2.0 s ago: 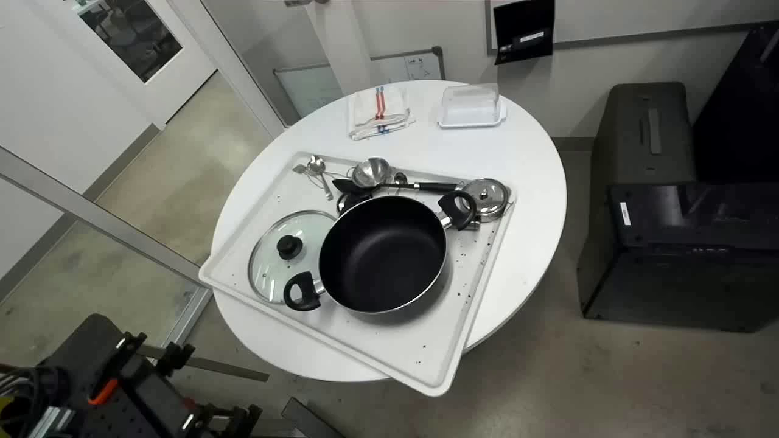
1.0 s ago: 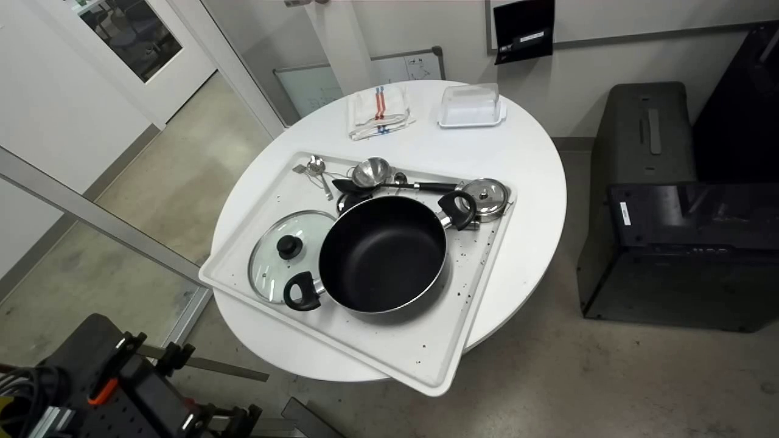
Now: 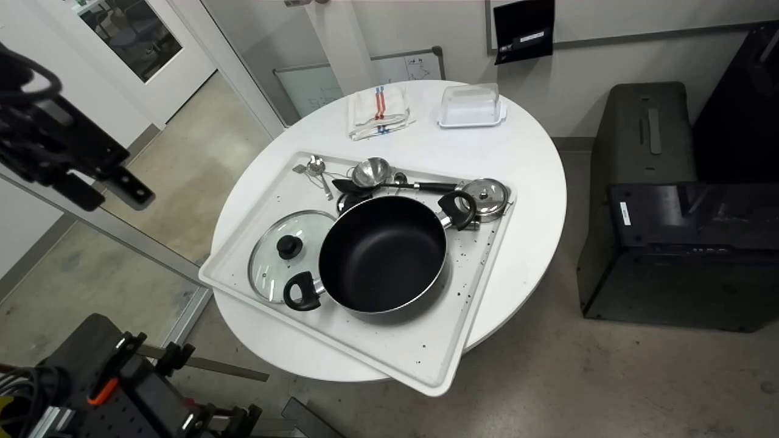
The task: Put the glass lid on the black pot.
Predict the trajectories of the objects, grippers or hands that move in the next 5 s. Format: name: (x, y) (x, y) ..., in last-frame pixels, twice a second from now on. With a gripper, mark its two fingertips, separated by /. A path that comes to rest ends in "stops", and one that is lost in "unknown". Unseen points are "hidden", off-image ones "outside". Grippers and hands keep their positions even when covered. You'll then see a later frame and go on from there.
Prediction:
glass lid with black knob: (297, 257) (297, 257) (297, 257) (297, 257) (297, 257) (297, 257) (297, 257) (297, 257) (294, 255) (279, 247) (261, 229)
gripper: (147, 202)/(102, 205) (198, 208)/(148, 215) (237, 206)/(191, 217) (264, 215)/(221, 228) (281, 227)/(242, 242) (290, 236)/(254, 251) (300, 241)/(266, 256) (300, 246)/(278, 255) (298, 245)/(281, 253) (282, 237)/(264, 246) (259, 219)/(240, 228)

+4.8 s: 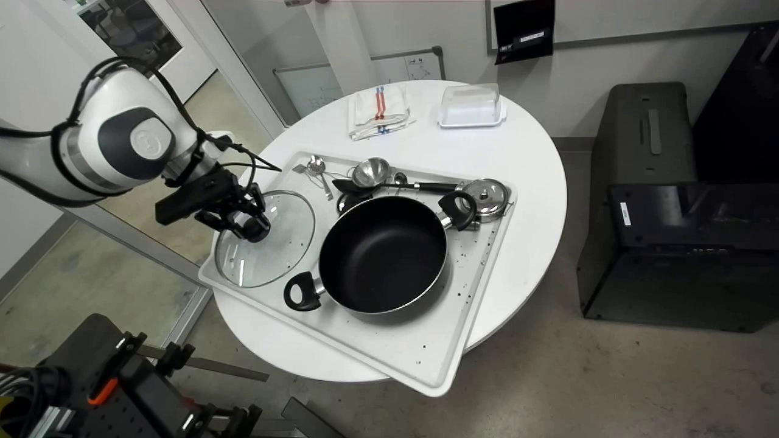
glass lid with black knob: (265, 238) (257, 216) (276, 206) (297, 196) (326, 201) (352, 214) (372, 223) (376, 235) (379, 242) (381, 246) (381, 249)
gripper: (267, 227)/(248, 236) (257, 204)/(237, 213) (270, 187)/(249, 193) (295, 187)/(273, 189) (325, 194)/(303, 192) (351, 207)/(330, 204) (371, 218)/(350, 212) (376, 232)/(355, 225) (379, 238)/(358, 230) (384, 243)/(363, 235) (383, 247)/(363, 238)

